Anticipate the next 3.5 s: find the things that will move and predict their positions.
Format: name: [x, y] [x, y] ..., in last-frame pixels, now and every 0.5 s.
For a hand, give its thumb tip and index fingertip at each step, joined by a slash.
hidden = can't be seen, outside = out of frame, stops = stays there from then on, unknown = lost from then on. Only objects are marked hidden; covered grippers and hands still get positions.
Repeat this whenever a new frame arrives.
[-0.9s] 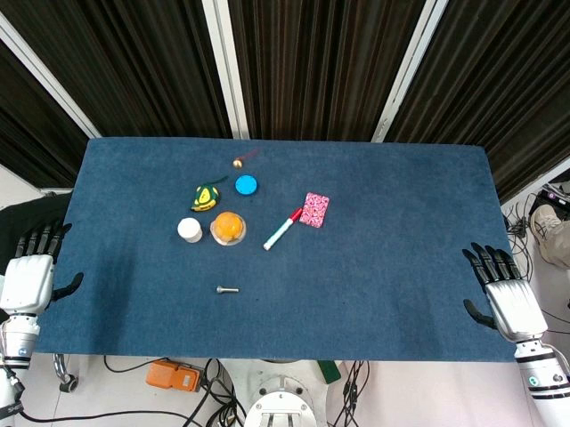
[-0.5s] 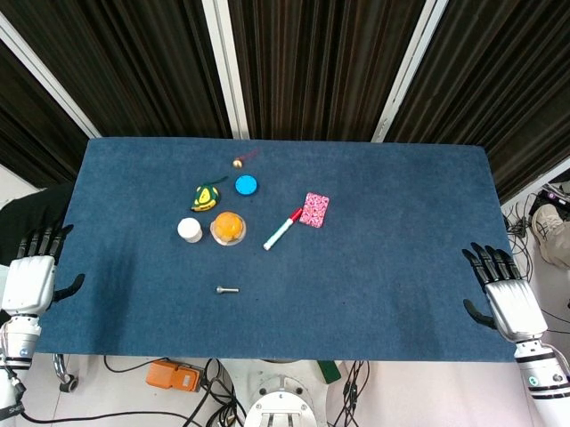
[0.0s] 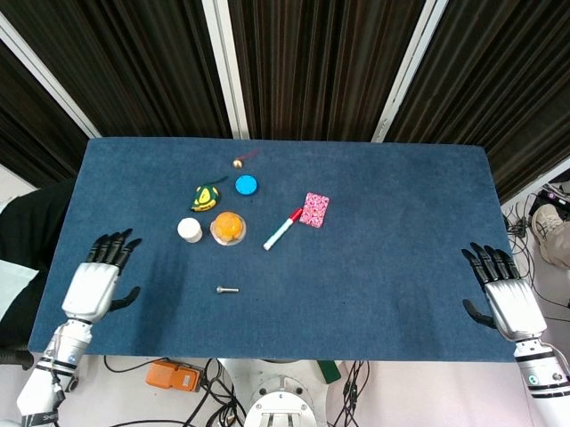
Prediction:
left robot hand: [138, 287]/[141, 239] [200, 299]/[213, 262] [213, 297]/[222, 271] [216, 292]/[218, 273] [216, 297]/[218, 282] [223, 297]/[226, 287] [222, 296]/[224, 287] [221, 290]/[223, 282]

